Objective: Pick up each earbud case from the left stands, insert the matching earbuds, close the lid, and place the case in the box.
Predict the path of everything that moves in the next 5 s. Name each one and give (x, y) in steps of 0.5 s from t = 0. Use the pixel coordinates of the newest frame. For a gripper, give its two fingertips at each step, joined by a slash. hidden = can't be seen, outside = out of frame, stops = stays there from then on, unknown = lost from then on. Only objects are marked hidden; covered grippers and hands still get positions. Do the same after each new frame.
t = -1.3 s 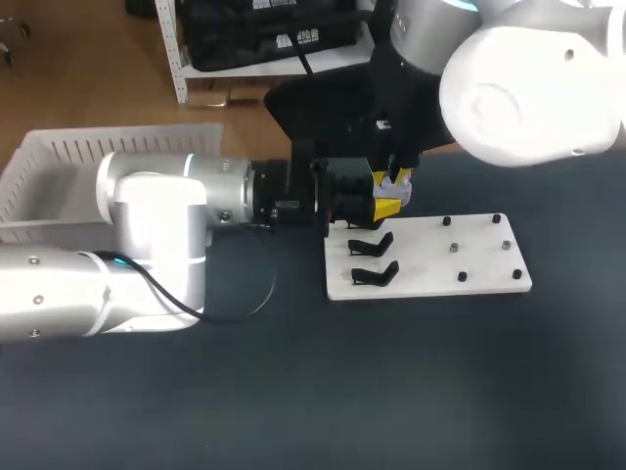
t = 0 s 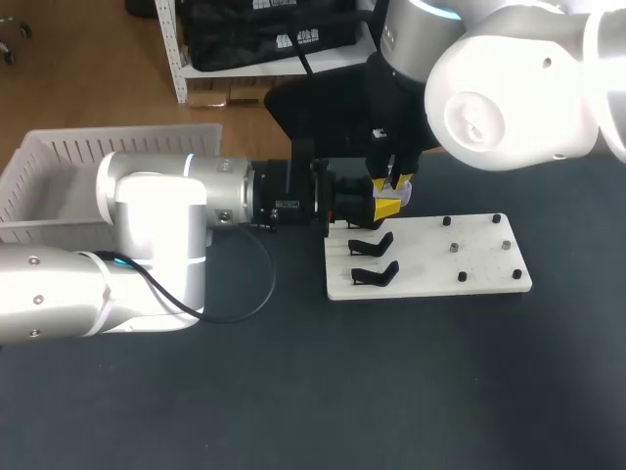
robot's right gripper: (383, 188)/(394, 186) (382, 187)/(393, 186) (383, 184)/(394, 183) (382, 184)/(393, 182) (384, 185)/(395, 183) (385, 186)/(395, 183) (385, 189)/(396, 186) (382, 190)/(396, 186) (377, 189)/(399, 183) (368, 168)/(391, 163) (383, 142)/(407, 142)

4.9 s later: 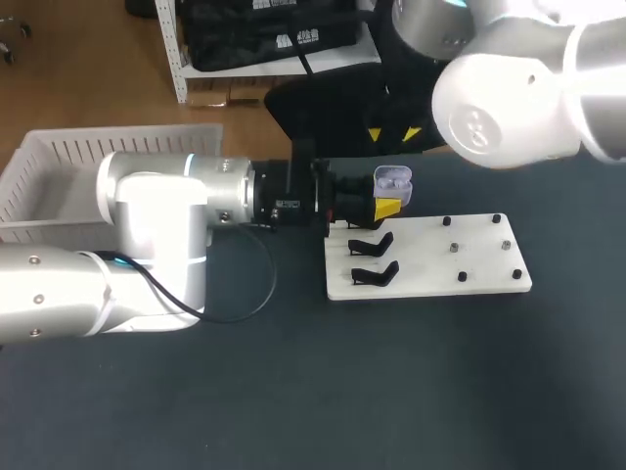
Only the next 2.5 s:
lavender earbud case: (393, 187) (393, 187) (393, 189) (362, 167) (260, 136) (163, 160)
robot's left gripper: (398, 192)/(399, 203) (398, 192)/(399, 203) (398, 192)/(399, 203) (389, 180)/(391, 192) (257, 129)/(261, 141) (161, 169)/(166, 178)
robot's right gripper: (379, 135)/(403, 135) (387, 156)/(410, 156) (391, 169)/(416, 169) (400, 146)/(447, 155) (436, 191)/(497, 216) (420, 220)/(480, 246)

